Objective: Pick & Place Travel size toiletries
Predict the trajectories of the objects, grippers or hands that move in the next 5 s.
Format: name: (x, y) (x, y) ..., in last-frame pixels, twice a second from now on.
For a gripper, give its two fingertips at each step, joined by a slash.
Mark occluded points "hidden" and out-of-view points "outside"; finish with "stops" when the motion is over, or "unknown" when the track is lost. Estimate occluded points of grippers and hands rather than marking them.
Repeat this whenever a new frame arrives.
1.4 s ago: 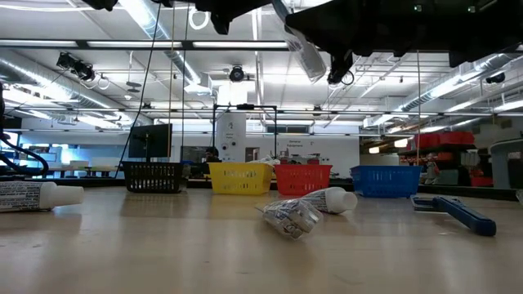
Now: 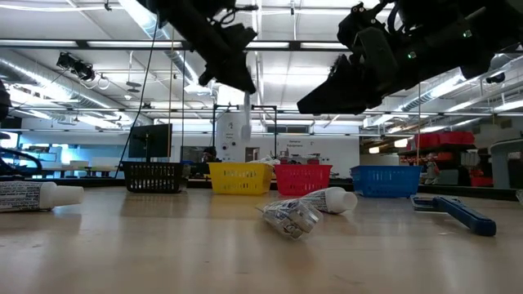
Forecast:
wrapped white toothbrush: (246, 108) (248, 126) (251, 144) (253, 163) stops
wrapped red and white toothbrush: hidden hidden hidden hidden hidden hidden hidden hidden (515, 204) (517, 204) (503, 203)
robot's left gripper: (253, 92)/(254, 92) (246, 146)/(248, 145) (247, 150)/(251, 149) (257, 144)/(265, 140) (277, 132)/(282, 129) (277, 129)/(283, 126) stops
robot's right gripper: (298, 107)/(299, 110) (298, 109)/(299, 112) (298, 109)/(299, 112) (295, 105)/(298, 108) (294, 106)/(294, 112) (319, 113)/(320, 123) (442, 152)/(451, 163) outside outside outside (503, 202)/(503, 202)

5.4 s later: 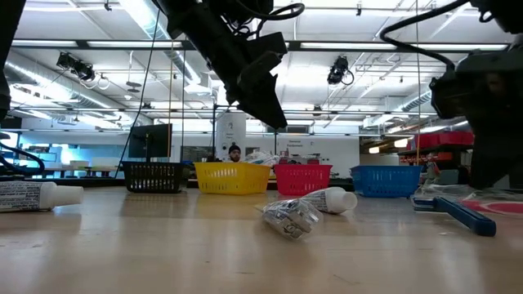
wrapped red and white toothbrush: (489, 203) (476, 202) (464, 202) (464, 203) (454, 202) (445, 201) (445, 201) (443, 201) stops
blue disposable razor: (455, 214) (455, 214) (455, 214) (455, 214) (453, 215) (453, 216) (453, 216) (449, 217) (446, 218) (445, 219) (441, 221)
robot's left gripper: (279, 126)/(284, 126) (287, 126)/(292, 123) (322, 136)/(325, 132) (320, 143)/(324, 138) stops
robot's right gripper: (475, 188)/(475, 188) (434, 173)/(434, 173) (419, 161)/(419, 162) (443, 186)/(442, 189) (424, 196)/(423, 198) (408, 169)/(407, 172) (443, 188)/(440, 191) (434, 188)/(430, 193) (416, 211)/(412, 213) (395, 177)/(391, 179) (401, 215)/(397, 214)

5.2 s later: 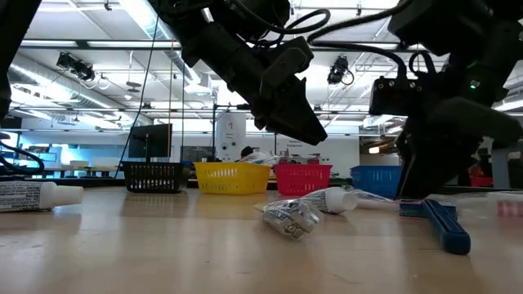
wrapped red and white toothbrush: (438, 202) (436, 200) (427, 191) (380, 155) (361, 100) (365, 74) (355, 61) (327, 54) (301, 57) (291, 58) (291, 65)
robot's left gripper: (318, 142)/(324, 138) (317, 142)/(323, 138) (317, 143)/(324, 138) (314, 143)/(326, 135) (315, 115)/(325, 110) (292, 57)/(296, 51) (285, 50)/(286, 43) (278, 67)/(279, 60) (285, 49)/(280, 32) (289, 42)/(285, 25) (288, 56)/(288, 54)
robot's right gripper: (400, 210)/(396, 207) (402, 203)/(401, 202) (389, 180)/(389, 180) (359, 127)/(359, 127) (341, 77)/(341, 77) (361, 46)/(361, 46) (354, 37)/(354, 37) (319, 35)/(319, 35) (293, 30)/(293, 30) (283, 32)/(283, 32) (283, 34)/(283, 34)

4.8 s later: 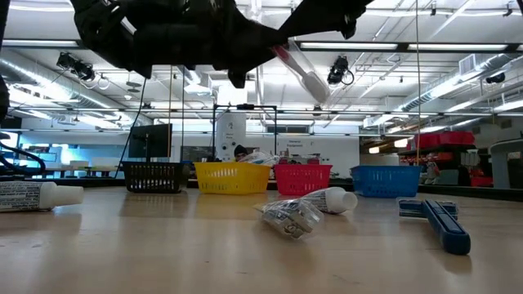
wrapped red and white toothbrush: (293, 60) (287, 74) (261, 96) (238, 129) (238, 148) (243, 159) stops
robot's left gripper: (289, 45)/(288, 38) (287, 61)/(287, 59) (267, 92)/(267, 92) (235, 132)/(235, 131) (233, 143)/(236, 142) (234, 142)/(239, 140) (257, 130)/(262, 124) (273, 107)/(267, 98) (140, 143)/(126, 128) (72, 164)/(55, 161) (27, 208)/outside
robot's right gripper: (283, 33)/(283, 33) (288, 43)/(288, 44) (319, 86)/(321, 89) (319, 109)/(321, 112) (326, 122)/(327, 124) (313, 107)/(315, 110) (314, 108)/(314, 110) (319, 109)/(319, 111) (308, 98)/(308, 101) stops

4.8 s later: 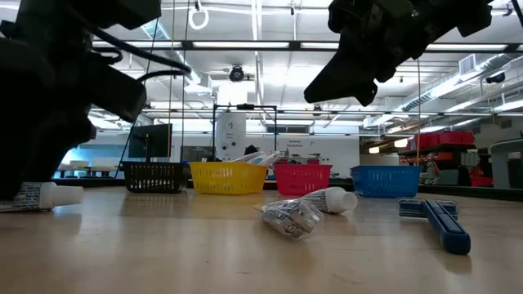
white toothpaste tube: (29, 196) (32, 195) (74, 181) (169, 147) (224, 123) (226, 123) (234, 118) (239, 114) (239, 115) (275, 104) (302, 105)
robot's left gripper: (28, 199)/(3, 198) (37, 209)/(16, 211) (55, 208)/(47, 210) (196, 147)/(195, 147) (232, 131)/(231, 131) (234, 130)/(233, 130) (239, 126)/(239, 125) (246, 121)/(246, 121) (246, 122)/(246, 121) (246, 121)/(249, 119) (248, 118)/(251, 118)
robot's right gripper: (306, 96)/(307, 99) (308, 97)/(308, 100) (308, 100)/(308, 104) (286, 110)/(285, 116) (261, 100)/(261, 107) (260, 99)/(261, 106) (260, 101)/(261, 107) (256, 90)/(257, 97) (256, 92)/(257, 96) (268, 119)/(270, 121) (304, 92)/(309, 92)

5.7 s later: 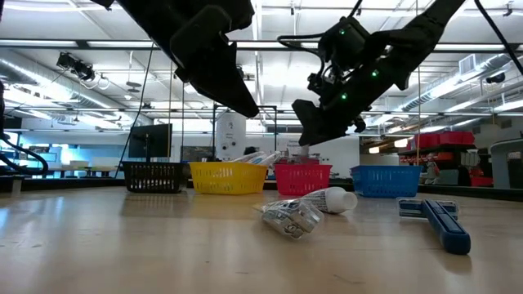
blue disposable razor: (440, 222) (440, 222) (440, 222) (440, 220) (441, 218) (441, 216) (406, 144) (380, 136) (379, 142) (377, 148) (377, 152)
robot's left gripper: (253, 114)/(256, 114) (253, 114)/(256, 114) (256, 112)/(259, 111) (263, 105)/(268, 102) (265, 104)/(270, 100) (265, 103)/(271, 99) (272, 96)/(277, 92) (277, 90)/(283, 85) stops
robot's right gripper: (299, 143)/(305, 143) (288, 121)/(294, 124) (428, 77)/(396, 93) (461, 179)/(417, 179) (439, 231)/(401, 220) (421, 232)/(405, 227) (372, 119)/(369, 118) (368, 138)/(368, 137) (374, 159)/(375, 157) (370, 156)/(372, 154) (367, 159)/(371, 158)

